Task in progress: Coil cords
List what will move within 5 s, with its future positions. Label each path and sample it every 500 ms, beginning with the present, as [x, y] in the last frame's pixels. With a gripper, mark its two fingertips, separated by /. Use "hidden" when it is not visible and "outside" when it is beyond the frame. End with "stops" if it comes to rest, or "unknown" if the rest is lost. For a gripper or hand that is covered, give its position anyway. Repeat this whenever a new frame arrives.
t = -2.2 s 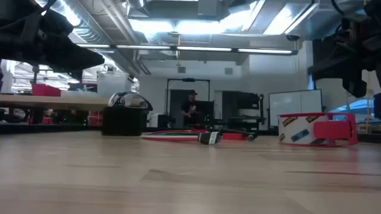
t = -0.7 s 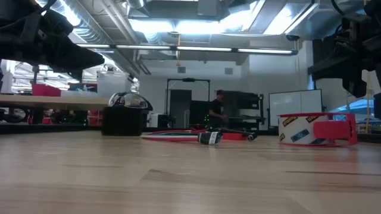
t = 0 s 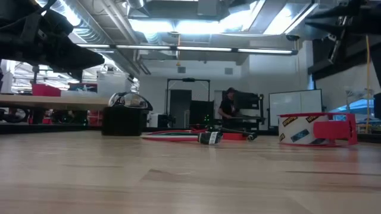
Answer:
spool of red wire: [198, 128] [198, 128] [198, 128] [198, 128] [198, 128] [198, 128] [198, 128] [196, 128] [193, 128] [189, 128] [185, 128]
robot's left gripper: [104, 62]/[103, 60] [104, 62]/[103, 60] [107, 49]/[106, 45] [113, 40]/[112, 37] [118, 66]/[118, 62] [118, 68]/[118, 65] stops
robot's right gripper: [304, 19]/[303, 23] [304, 18]/[303, 22] [289, 33]/[288, 42] [260, 54]/[262, 67] [224, 82]/[232, 91] [206, 97]/[215, 105] [206, 113]/[215, 120] [203, 120]/[212, 127] [198, 122]/[207, 130] [191, 118]/[199, 126] [193, 121]/[195, 122]

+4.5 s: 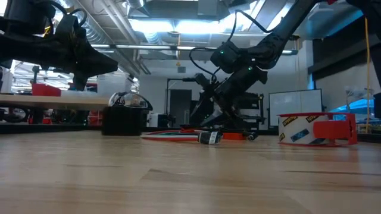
spool of red wire: [189, 128] [185, 128] [180, 127] [180, 128] [180, 128] [180, 128] [178, 128] [181, 128] [187, 128] stops
robot's left gripper: [118, 69]/[118, 66] [118, 69]/[118, 66] [118, 69]/[118, 66] [115, 79]/[115, 76] [112, 87]/[113, 84] stops
robot's right gripper: [191, 118]/[199, 126] [193, 121]/[195, 122] [193, 121]/[193, 121] [195, 122]/[195, 122] [190, 115]/[192, 119] [188, 113]/[198, 125] [187, 117]/[197, 129] [175, 119]/[184, 130] [179, 124]/[183, 128] [185, 114]/[187, 117] [189, 94]/[191, 97]

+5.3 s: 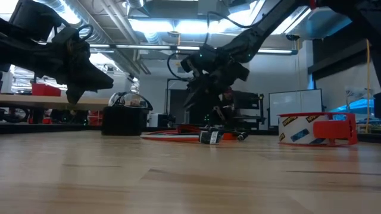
spool of red wire: [188, 128] [188, 128] [188, 128] [188, 128] [188, 128] [187, 128] [183, 128] [183, 122] [187, 107] [197, 87] [209, 54]
robot's left gripper: [113, 87]/[113, 83] [113, 86]/[113, 83] [113, 86]/[113, 84] [113, 87]/[113, 84] [113, 87]/[113, 84] [113, 87]/[113, 84] [113, 87]/[113, 84] [113, 87]/[113, 84] [113, 87]/[113, 84] [117, 75]/[117, 71] [123, 79]/[123, 76]
robot's right gripper: [183, 105]/[185, 107] [178, 99]/[180, 102] [175, 89]/[189, 108] [197, 103]/[213, 116] [192, 118]/[205, 127] [184, 115]/[196, 125] [180, 125]/[193, 136] [181, 126]/[184, 129] [187, 103]/[188, 104] [197, 83]/[198, 84] [218, 39]/[219, 40]

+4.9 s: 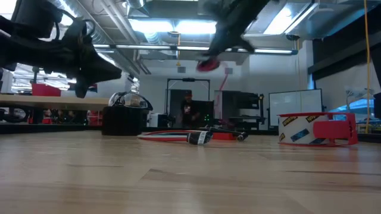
spool of red wire: [208, 63] [210, 18] [209, 15] [206, 12] [201, 7] [196, 2] hidden hidden hidden [213, 27] [215, 17]
robot's left gripper: [122, 77]/[122, 74] [144, 69]/[144, 66] [188, 72]/[189, 71] [193, 67]/[194, 67] [188, 75]/[192, 74] [188, 70]/[192, 69] [196, 63]/[197, 62] [195, 57]/[195, 57] [193, 54]/[193, 54] [175, 67]/[175, 67] [182, 79]/[182, 78]
robot's right gripper: [212, 52]/[213, 53] [213, 13]/[214, 14] [207, 10]/[208, 11] [207, 9]/[208, 11] [204, 3]/[205, 5] outside outside outside [210, 15]/[211, 17] [226, 19]/[227, 20] [222, 7]/[223, 8]

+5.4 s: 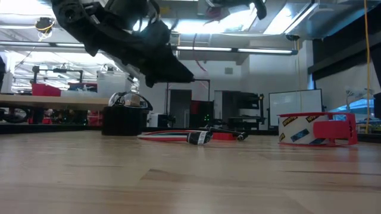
spool of red wire: [217, 10] [225, 28] [225, 46] [217, 57] [211, 60] [209, 60] [195, 46] [192, 40] [194, 37] stops
robot's left gripper: [191, 82]/[193, 78] [195, 74]/[198, 66] [199, 61]/[202, 51] [203, 52]/[206, 41] [204, 54]/[207, 43] [205, 49]/[205, 49] [189, 40]/[189, 40] [189, 31]/[189, 31] [189, 30]/[189, 30] [190, 29]/[190, 29] [190, 27]/[190, 27]
robot's right gripper: [221, 4]/[222, 6] [234, 25]/[235, 26] [234, 46]/[234, 48] [220, 52]/[221, 53] [215, 49]/[215, 51] [213, 47]/[215, 51] [234, 34]/[237, 40] [228, 53]/[231, 59] [221, 50]/[224, 56] [224, 57]/[228, 62] [219, 60]/[223, 65]

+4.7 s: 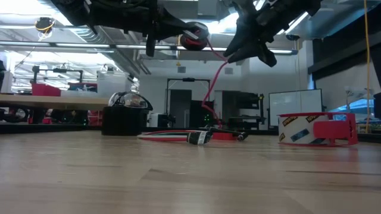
spool of red wire: [195, 37] [196, 33] [198, 24] [198, 16] [198, 18] [198, 20] [193, 24] [177, 33] [155, 45] [153, 29] [155, 6]
robot's left gripper: [190, 29]/[190, 29] [191, 24]/[191, 24] [192, 16]/[192, 16] [191, 0]/[191, 0] [191, 1]/[191, 1] [192, 2]/[192, 2] [193, 9]/[193, 9] [191, 20]/[191, 20] [163, 37]/[163, 37] [154, 23]/[154, 23] outside
robot's right gripper: [225, 57]/[229, 62] [219, 59]/[220, 61] [211, 35]/[212, 36] [197, 43]/[197, 43] [187, 51]/[187, 52] [185, 54]/[185, 54] [188, 55]/[188, 56] [213, 84]/[213, 85] [229, 93]/[229, 93] [206, 63]/[206, 63] [207, 62]/[207, 62]

